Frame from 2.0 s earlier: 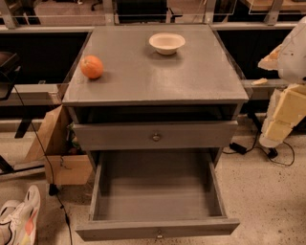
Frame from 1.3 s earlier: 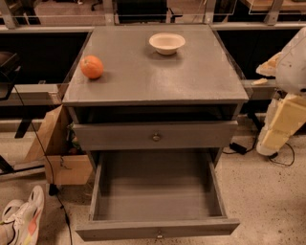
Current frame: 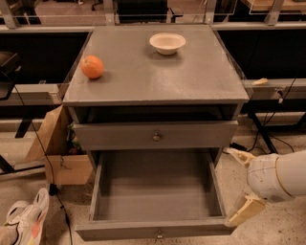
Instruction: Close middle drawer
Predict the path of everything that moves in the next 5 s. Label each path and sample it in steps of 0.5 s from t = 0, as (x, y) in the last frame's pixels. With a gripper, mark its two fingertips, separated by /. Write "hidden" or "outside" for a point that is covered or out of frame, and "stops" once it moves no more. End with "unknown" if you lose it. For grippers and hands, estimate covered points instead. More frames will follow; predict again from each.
robot gripper: (226, 150)/(226, 224) (224, 150)/(224, 221) (219, 150)/(218, 215) (212, 159)/(211, 219) (205, 169)/(204, 223) (199, 176)/(198, 227) (197, 180)/(197, 230) (196, 184)/(196, 230) (193, 193)/(195, 228) (192, 202)/(195, 228) (192, 205)/(195, 228)

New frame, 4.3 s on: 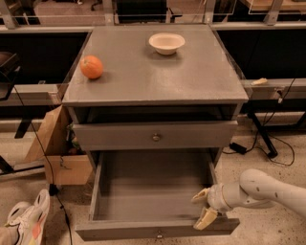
robot gripper: (192, 201)/(195, 228) (192, 204)/(195, 228) (193, 207)/(194, 227) (193, 210)/(194, 227) (194, 212)/(194, 227) (193, 213)/(193, 227) (195, 215)/(194, 228) (196, 217)/(195, 227) (196, 211)/(195, 228) (196, 202)/(195, 230) (196, 189)/(195, 240)

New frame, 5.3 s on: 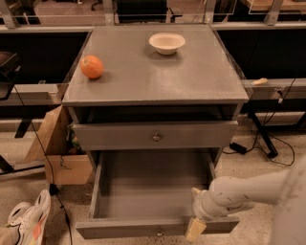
robot gripper: (192, 189)/(188, 240) (185, 188)/(179, 238) (178, 198)/(173, 236) (173, 208)/(169, 230) (173, 209)/(169, 227) (173, 208)/(169, 226) (173, 208)/(169, 226) (173, 205)/(169, 227) (175, 197)/(169, 234) (178, 191)/(171, 240) (179, 191)/(174, 236)

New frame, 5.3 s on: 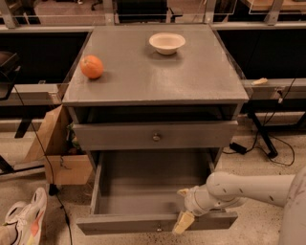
gray drawer with round knob: (156, 189) (156, 187) (156, 185) (156, 184) (156, 183) (156, 181) (156, 181) (156, 181) (156, 181) (156, 179) (155, 177)
robot gripper: (178, 192)/(175, 233) (177, 196)/(174, 227) (175, 200)/(173, 222) (174, 202)/(172, 218) (174, 201)/(172, 217) (176, 191)/(172, 217) (179, 175)/(172, 223) (179, 175)/(172, 223) (178, 174)/(172, 223) (174, 183)/(170, 216) (172, 188)/(170, 211)

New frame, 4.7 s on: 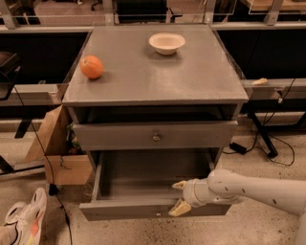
gray drawer with round knob: (155, 178) (155, 177) (155, 175) (155, 175) (155, 174) (155, 174) (155, 174) (155, 173) (155, 171) stops
robot gripper: (173, 186)/(170, 214) (172, 189)/(170, 210) (172, 192)/(170, 205) (171, 191)/(170, 205) (172, 187)/(170, 204) (178, 166)/(172, 214) (180, 166)/(174, 213) (181, 169)/(175, 210) (177, 180)/(175, 201) (177, 185)/(175, 199) (178, 181)/(176, 199)

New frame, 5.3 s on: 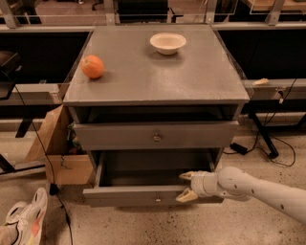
gray drawer with round knob: (155, 168) (155, 168) (155, 167) (155, 166) (154, 164) (154, 163) stops
robot gripper: (179, 177)/(176, 200) (185, 164)/(178, 202) (185, 163)/(178, 200) (182, 169)/(178, 195) (179, 174)/(177, 190) (178, 175)/(177, 189) (178, 174)/(176, 188) (179, 173)/(177, 187) (178, 172)/(176, 186) (183, 157)/(177, 192) (185, 152)/(177, 194)

